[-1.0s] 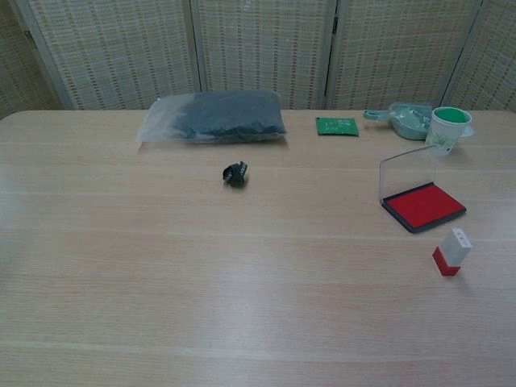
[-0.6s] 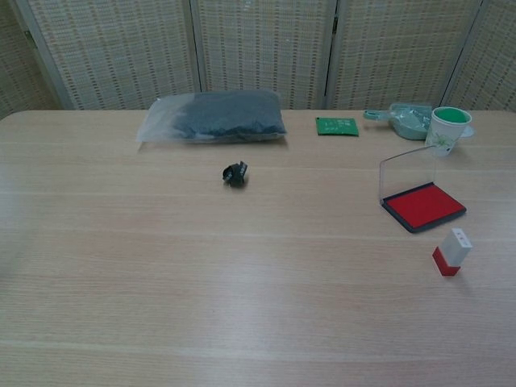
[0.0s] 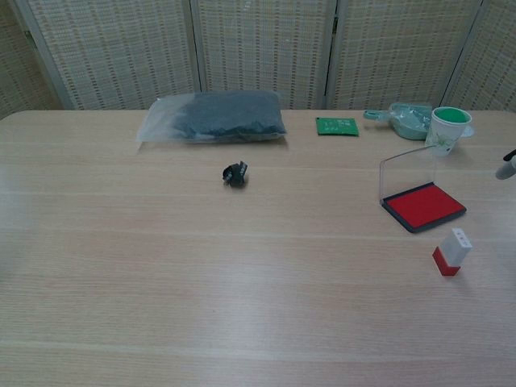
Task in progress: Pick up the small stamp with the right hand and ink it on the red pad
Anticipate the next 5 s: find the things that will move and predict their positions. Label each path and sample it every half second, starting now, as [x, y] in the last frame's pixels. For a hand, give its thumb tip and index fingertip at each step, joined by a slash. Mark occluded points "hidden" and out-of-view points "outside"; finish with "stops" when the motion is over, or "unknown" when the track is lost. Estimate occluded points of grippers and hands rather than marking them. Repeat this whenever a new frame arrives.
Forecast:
small red and white stamp: [451, 252] [451, 252] [451, 252] [451, 252] [451, 252] [451, 243] [461, 208] [464, 187] [448, 192] [441, 193] [440, 195]
black and silver robot hand: [514, 230]/[498, 177] [478, 250]/[443, 204] [481, 256]/[454, 214] [467, 255]/[447, 219] [459, 258]/[447, 228] [454, 252]/[448, 226] [466, 216]/[461, 191] [467, 192]/[463, 170] [451, 195]/[447, 176] [444, 196]/[440, 178] [443, 199]/[440, 182]

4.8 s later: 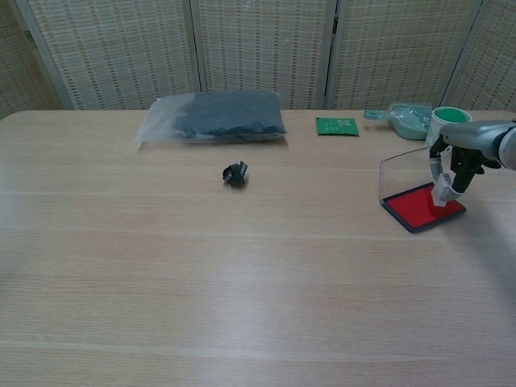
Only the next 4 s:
small red and white stamp: [439, 195] [442, 196] [441, 193] [447, 208] [442, 245] stops
black and silver robot hand: [442, 198]/[439, 181] [445, 201]/[441, 183] [443, 197]/[440, 179] [450, 215]/[444, 193] [447, 254]/[439, 229] [451, 258]/[425, 224] [459, 259]/[414, 208] [468, 258]/[410, 188] outside

